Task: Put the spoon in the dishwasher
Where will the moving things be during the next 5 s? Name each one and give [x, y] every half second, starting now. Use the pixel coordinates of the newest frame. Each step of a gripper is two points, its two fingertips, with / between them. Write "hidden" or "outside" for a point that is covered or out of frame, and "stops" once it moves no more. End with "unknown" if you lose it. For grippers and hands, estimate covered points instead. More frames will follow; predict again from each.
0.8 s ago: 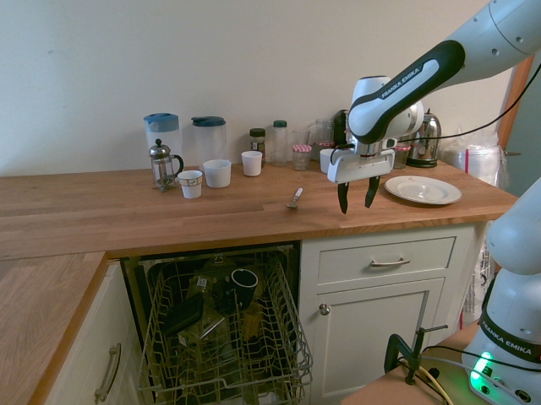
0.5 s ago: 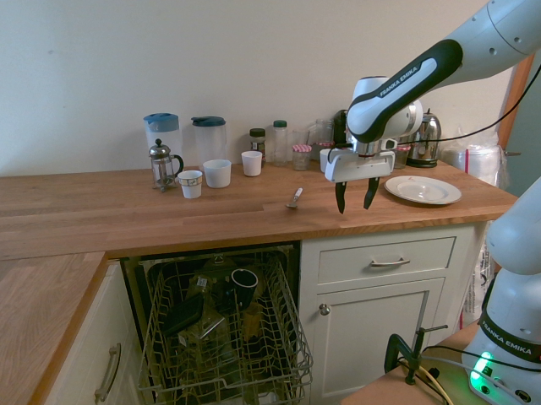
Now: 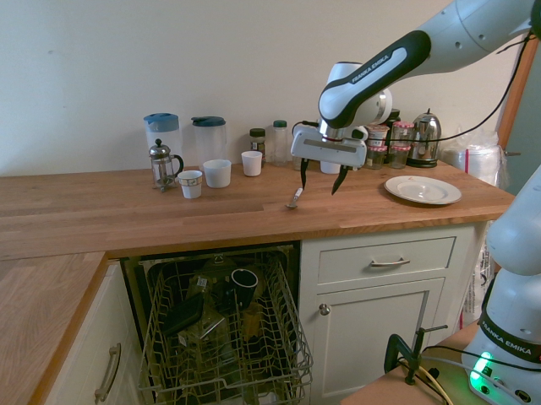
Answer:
white-handled metal spoon: [295, 199] [295, 199] [295, 199] [295, 199] [295, 199] [294, 199] [292, 196] [286, 198] [270, 231] [270, 278] [269, 305]
robot gripper: [303, 190]/[332, 194] [288, 190]/[314, 195] [282, 194]/[305, 199] [282, 199]/[304, 204] [285, 200]/[303, 203] [290, 200]/[298, 202] [292, 199]/[295, 199] [285, 199]/[290, 200] [268, 234]/[273, 233] [267, 280]/[272, 279] [265, 307]/[271, 305]

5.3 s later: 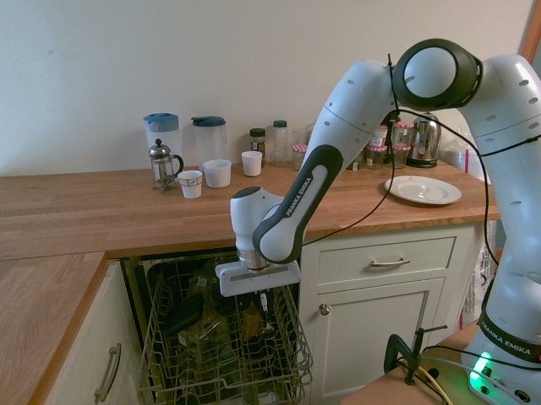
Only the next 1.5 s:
white-handled metal spoon: [266, 314] [265, 321] [260, 332] [251, 350]
robot gripper: [262, 317]/[267, 316] [261, 324]/[267, 322] [252, 323]/[268, 318] [237, 321]/[270, 311]

